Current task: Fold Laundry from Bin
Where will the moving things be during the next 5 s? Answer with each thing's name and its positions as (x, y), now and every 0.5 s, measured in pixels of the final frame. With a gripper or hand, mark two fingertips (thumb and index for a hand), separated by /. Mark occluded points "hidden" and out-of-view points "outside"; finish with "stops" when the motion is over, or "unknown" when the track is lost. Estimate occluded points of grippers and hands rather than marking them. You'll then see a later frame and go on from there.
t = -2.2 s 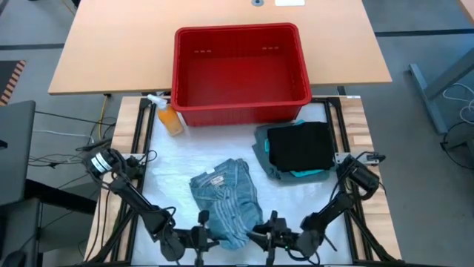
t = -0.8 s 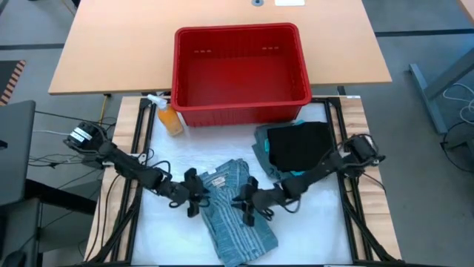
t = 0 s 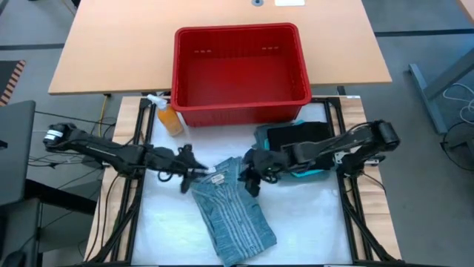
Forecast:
striped blue denim garment: (233, 211) (233, 211) (233, 211) (233, 211) (232, 210) (237, 208) (246, 202) (248, 201) stops
robot's left gripper: (209, 168)/(209, 173) (213, 172)/(213, 181) (222, 164)/(223, 175) (224, 166)/(225, 177) (223, 167)/(224, 178) (223, 167)/(224, 178) (223, 166)/(225, 176) (221, 165)/(225, 174) (211, 159)/(216, 169) (209, 166)/(216, 177) (209, 172)/(217, 182)
robot's right gripper: (238, 183)/(239, 178) (255, 220)/(261, 214) (267, 241)/(273, 237) (265, 261)/(273, 260) (261, 246)/(269, 245) (271, 234)/(272, 234) (294, 203)/(297, 201) (291, 202)/(299, 197) (294, 208)/(305, 203) (296, 203)/(306, 199) (291, 207)/(300, 204)

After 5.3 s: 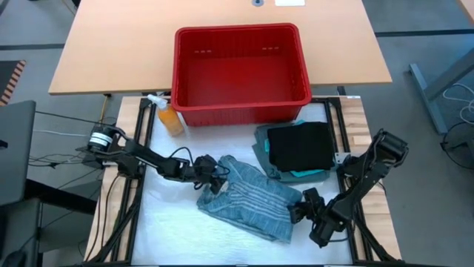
striped blue denim garment: (249, 200) (245, 203) (253, 182) (273, 155) (291, 145) (299, 142) (302, 140) (304, 140) (304, 141) (302, 141) (296, 141)
robot's left gripper: (217, 174)/(224, 183) (222, 184)/(222, 185) (232, 175)/(232, 175) (247, 155)/(247, 155) (270, 146)/(270, 146) (277, 137)/(277, 137) (279, 138)/(279, 138) (279, 138)/(279, 138) (279, 139)/(279, 140) (265, 141)/(266, 147) (244, 140)/(246, 149)
robot's right gripper: (287, 206)/(295, 203) (280, 204)/(280, 204) (274, 178)/(275, 177) (289, 141)/(290, 140) (315, 122)/(317, 122) (329, 107)/(330, 106) (339, 116)/(342, 114) (341, 109)/(349, 103) (327, 117)/(337, 112) (317, 126)/(324, 122) (308, 136)/(315, 132)

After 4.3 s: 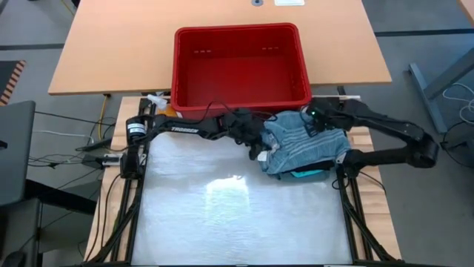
striped blue denim garment: (304, 142) (298, 141) (282, 150) (263, 165) (253, 173) (252, 173) (252, 173) (252, 173) (250, 174) (247, 178) (244, 181)
black garment: (301, 147) (298, 147) (285, 156) (267, 170) (258, 179) (258, 179) (258, 179) (258, 179) (258, 181) (254, 188) (251, 192)
turquoise garment: (296, 150) (294, 151) (282, 161) (266, 176) (257, 185) (257, 185) (257, 185) (257, 185) (256, 188) (253, 193) (250, 196)
dark gray-green garment: (291, 152) (289, 154) (278, 164) (263, 180) (256, 189) (256, 189) (256, 189) (256, 189) (254, 191) (251, 196) (249, 199)
robot's left gripper: (271, 145)/(272, 149) (254, 141)/(255, 149) (231, 139)/(234, 148) (229, 149)/(231, 157) (227, 159)/(228, 167) (211, 171)/(213, 179) (199, 184)/(203, 192) (211, 193)/(218, 201) (223, 196)/(230, 201) (220, 203)/(228, 209) (206, 199)/(214, 206)
robot's right gripper: (320, 123)/(327, 119) (315, 131)/(322, 128) (298, 143)/(304, 140) (268, 154)/(274, 150) (267, 152)/(273, 146) (284, 153)/(293, 147) (292, 159)/(301, 154) (292, 165)/(299, 162) (285, 174)/(290, 171) (279, 190)/(284, 186) (274, 192)/(279, 187)

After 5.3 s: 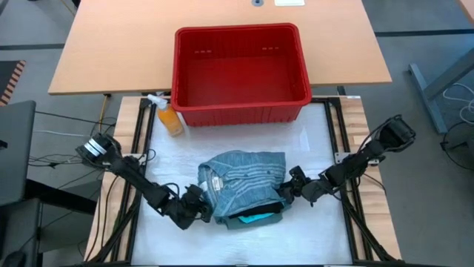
striped blue denim garment: (243, 182) (241, 184) (240, 187) (238, 190) (235, 186) (234, 181) (237, 153) (238, 73) (236, 34) (234, 42) (231, 56)
black garment: (250, 192) (247, 196) (244, 200) (241, 203) (237, 201) (235, 199) hidden hidden (237, 53) (235, 59) (232, 68)
turquoise garment: (250, 197) (246, 200) (243, 203) (240, 207) hidden hidden hidden hidden hidden (231, 66) (229, 76)
dark gray-green garment: (248, 200) (245, 202) (242, 205) (239, 208) hidden hidden hidden (233, 84) (233, 58) (232, 70) (228, 79)
hand on the left: outside outside outside outside outside outside outside outside outside (208, 244)/(193, 230) (198, 242)/(184, 227)
robot's left gripper: (209, 204)/(219, 210) (222, 197)/(230, 202) (224, 197)/(225, 198) (233, 197)/(233, 198) (227, 190)/(227, 191) (231, 185)/(231, 187) (232, 163)/(233, 164) (230, 85)/(231, 87) (236, 47)/(237, 48) (232, 63)/(233, 64) (223, 72)/(226, 73)
robot's right gripper: (273, 192)/(278, 187) (263, 198)/(268, 192) (254, 205)/(255, 204) (246, 204)/(246, 204) (239, 200)/(239, 200) (235, 198)/(235, 198) (235, 173)/(235, 173) (238, 92)/(238, 92) (242, 58)/(242, 58) (243, 71)/(243, 71) (250, 72)/(250, 72)

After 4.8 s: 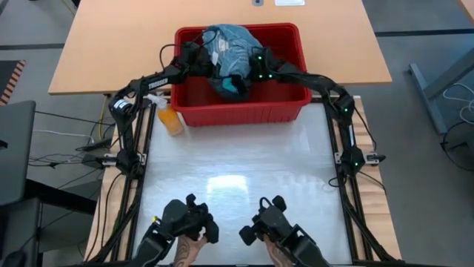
striped blue denim garment: (232, 51) (231, 63) (230, 68) stops
black garment: (233, 65) (230, 72) (229, 76) (229, 77) (228, 79) stops
turquoise garment: (230, 73) (228, 80) (227, 84) (227, 85) (225, 86) stops
dark gray-green garment: (230, 77) (224, 81) (221, 84) stops
hand on the left: (206, 237)/(191, 222) (186, 248)/(174, 233) (182, 254)/(170, 238) (201, 237)/(187, 224) (212, 240)/(198, 225) (209, 252)/(191, 235) outside outside outside outside outside
hand on the right: (265, 236)/(278, 225) (275, 240)/(287, 227) (281, 242)/(293, 228) (281, 248)/(293, 233) (280, 252)/(292, 236) (289, 261)/(301, 239) outside outside outside outside outside
robot's left gripper: (227, 70)/(228, 71) (211, 69)/(216, 71) (201, 73)/(205, 76) (217, 52)/(222, 56) (223, 76)/(227, 80) (223, 67)/(227, 73) (218, 94)/(220, 101) (205, 148)/(206, 156) (203, 158)/(204, 165) (192, 147)/(192, 154) (189, 145)/(189, 152)
robot's right gripper: (245, 75)/(245, 75) (256, 73)/(256, 73) (259, 75)/(263, 72) (256, 62)/(260, 59) (249, 62)/(252, 59) (250, 59)/(252, 56) (262, 86)/(263, 80) (268, 147)/(269, 140) (268, 155)/(269, 150) (277, 143)/(277, 142) (287, 144)/(287, 144)

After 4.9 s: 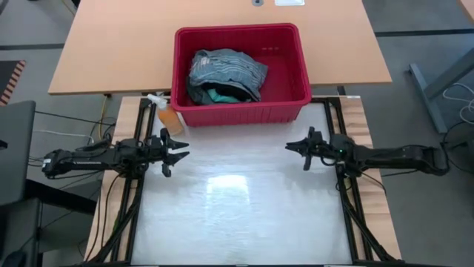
robot's right gripper: (286, 144)/(286, 144) (290, 148)/(290, 148) stops

